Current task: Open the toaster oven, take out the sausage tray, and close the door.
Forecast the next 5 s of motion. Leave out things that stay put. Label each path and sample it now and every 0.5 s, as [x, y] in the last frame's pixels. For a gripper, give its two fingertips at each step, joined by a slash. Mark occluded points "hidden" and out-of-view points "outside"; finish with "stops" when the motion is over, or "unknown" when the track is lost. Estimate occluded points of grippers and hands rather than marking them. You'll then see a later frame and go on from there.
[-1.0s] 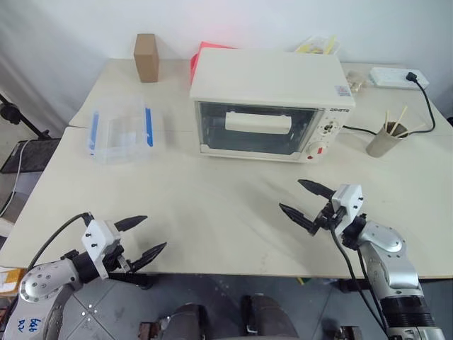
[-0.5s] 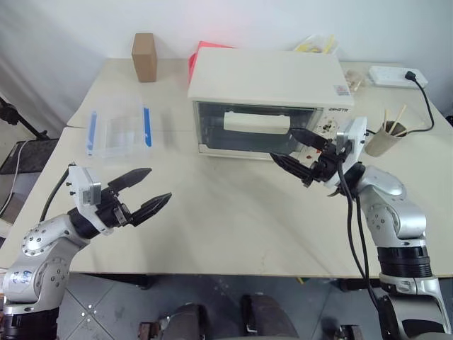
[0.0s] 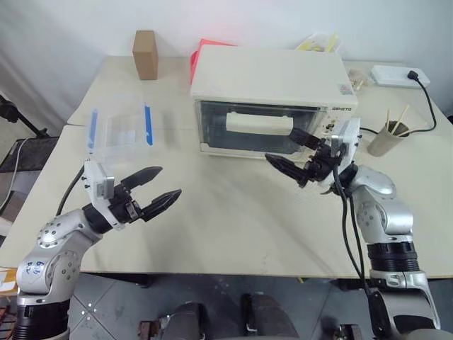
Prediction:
glass oven door with white handle: [256, 128] [256, 148] [256, 152] [256, 176] [252, 182] [249, 182] [247, 181] [247, 181] [249, 181] stops
metal baking tray: hidden [259, 105] [259, 105] [264, 105] [261, 105] [258, 105] [256, 104] [254, 112] [255, 126] [255, 140] [258, 166]
red sausage: hidden [263, 103] [263, 103] [269, 105] [266, 104] [262, 103] [261, 103] [257, 112] [255, 128] [252, 144] [256, 173]
left gripper: [163, 168]/[182, 190] [164, 140]/[175, 148] [207, 127]/[208, 130] [216, 164]/[217, 166] [214, 175]/[219, 185] [205, 167]/[218, 185] [200, 154]/[219, 175] [201, 139]/[220, 159] [201, 128]/[219, 146] [202, 118]/[219, 133] [183, 152]/[195, 157]
right gripper: [285, 130]/[265, 154] [280, 163]/[268, 199] [280, 166]/[267, 203] [311, 199]/[296, 230] [292, 152]/[273, 183] [267, 125]/[252, 145] [257, 115]/[253, 122] [254, 123]/[253, 128] [253, 140]/[253, 146] [252, 157]/[253, 164] [254, 184]/[256, 191]

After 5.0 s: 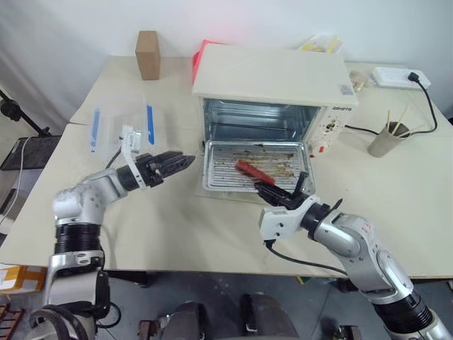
glass oven door with white handle: [251, 182] [253, 182] [252, 182] [251, 182] [252, 182] [253, 182] [256, 152] [270, 132] [278, 133] [281, 134] [258, 132]
metal baking tray: [258, 166] [239, 170] [232, 177] [215, 181] [166, 192] [131, 192] [134, 191] [202, 199] [254, 210] [268, 219] [252, 219]
red sausage: [256, 173] [238, 179] [232, 188] [217, 193] [175, 199] [145, 188] [146, 186] [214, 209] [260, 217] [279, 239] [270, 227]
left gripper: [183, 152]/[195, 157] [200, 167]/[198, 171] [203, 172]/[202, 176] [187, 177]/[186, 181] [138, 196]/[138, 199] [109, 203]/[110, 207] [112, 203]/[113, 206] [173, 200]/[173, 204] [229, 198]/[226, 200] [247, 200]/[245, 203] [195, 203]/[202, 214]
right gripper: [254, 184]/[256, 191] [239, 189]/[242, 195] [236, 193]/[238, 203] [256, 179]/[251, 201] [302, 183]/[297, 191] [297, 200]/[297, 202] [322, 149]/[321, 152] [333, 169]/[324, 180] [354, 229]/[338, 264] [362, 225]/[344, 260] [367, 227]/[353, 263]

